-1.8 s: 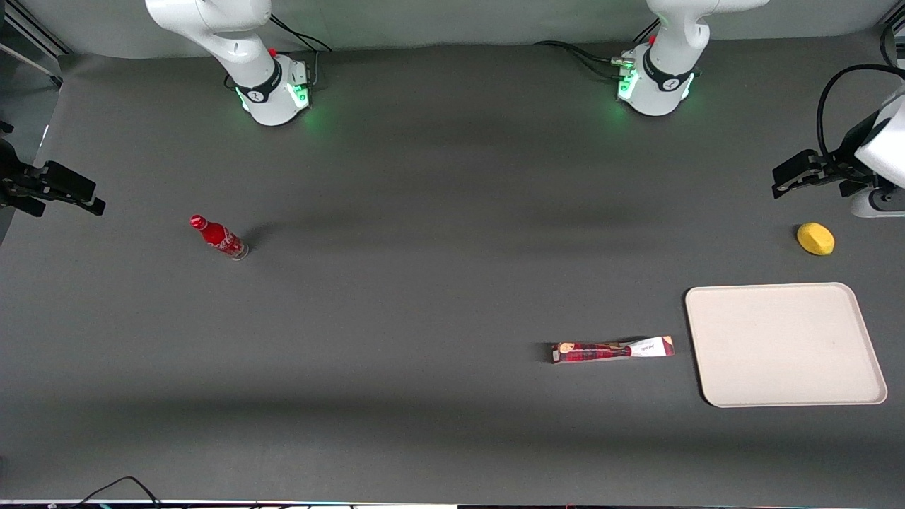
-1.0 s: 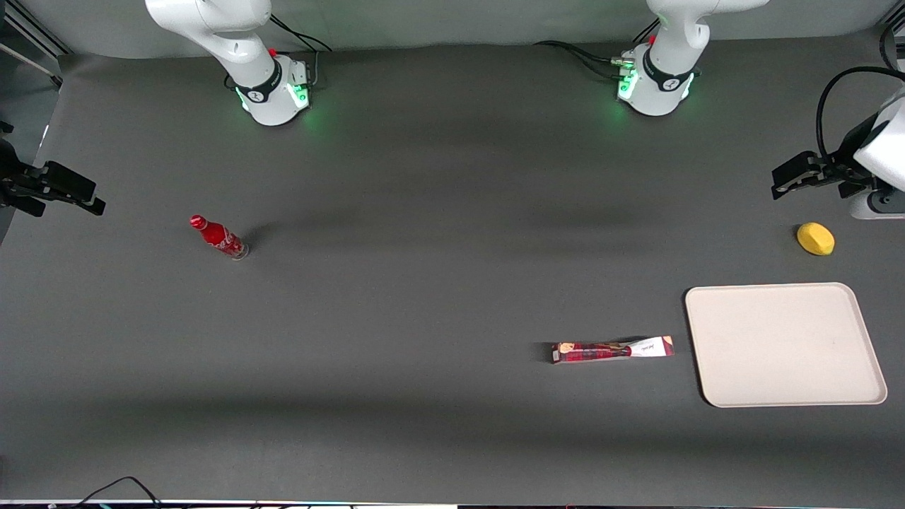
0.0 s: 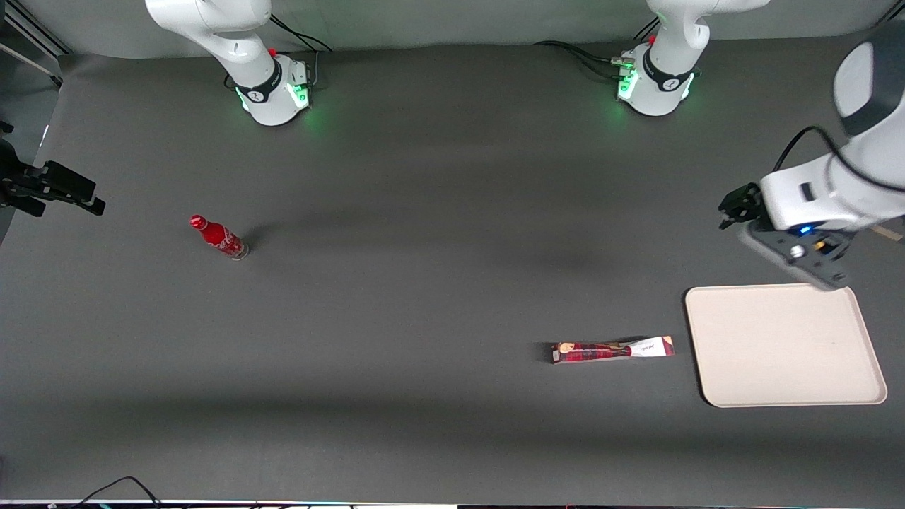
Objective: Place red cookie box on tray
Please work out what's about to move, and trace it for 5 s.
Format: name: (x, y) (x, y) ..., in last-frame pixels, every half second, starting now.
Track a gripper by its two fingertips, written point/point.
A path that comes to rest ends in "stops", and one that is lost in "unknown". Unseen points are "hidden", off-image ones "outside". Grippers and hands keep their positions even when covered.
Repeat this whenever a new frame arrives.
red cookie box: (612, 349) (612, 349) (612, 349) (612, 349) (612, 349) (612, 349) (612, 349) (612, 349) (617, 348) (634, 339) (675, 328)
gripper: (724, 226)/(774, 258) (685, 263)/(712, 308) (633, 295)/(646, 340) (617, 311)/(628, 353) (615, 321)/(625, 363) (607, 326)/(616, 367) (608, 325)/(616, 365) (604, 327)/(611, 362) (609, 346)/(610, 352) (633, 341)/(633, 343) (678, 320)/(679, 323)

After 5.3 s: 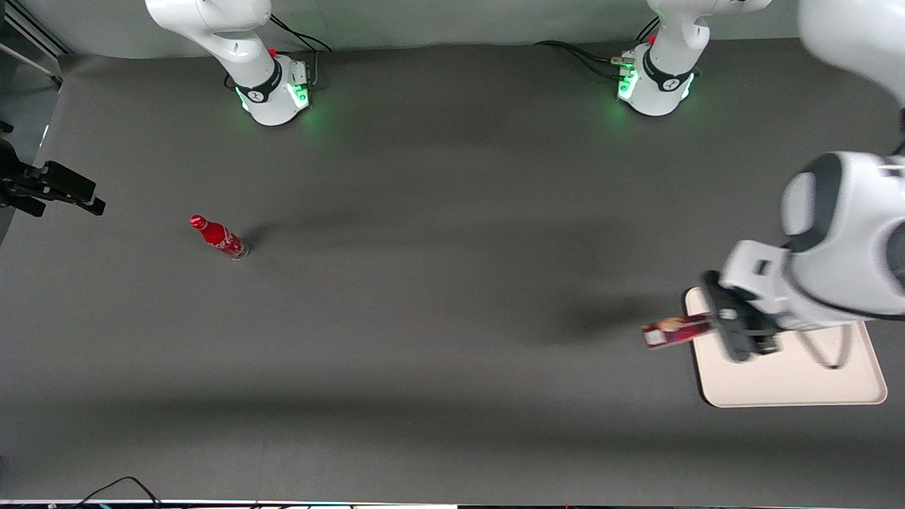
red cookie box: (710, 322) (837, 313) (864, 315) (872, 333) (872, 334) (863, 330) stops
gripper: (719, 318)/(720, 321) (842, 313)/(844, 315) (861, 312)/(864, 313) (868, 337)/(871, 337) (874, 332)/(877, 332) (858, 330)/(861, 330) (858, 329)/(861, 329) (843, 332)/(868, 331) (859, 326)/(902, 327) (862, 294)/outside (810, 240)/(869, 240)

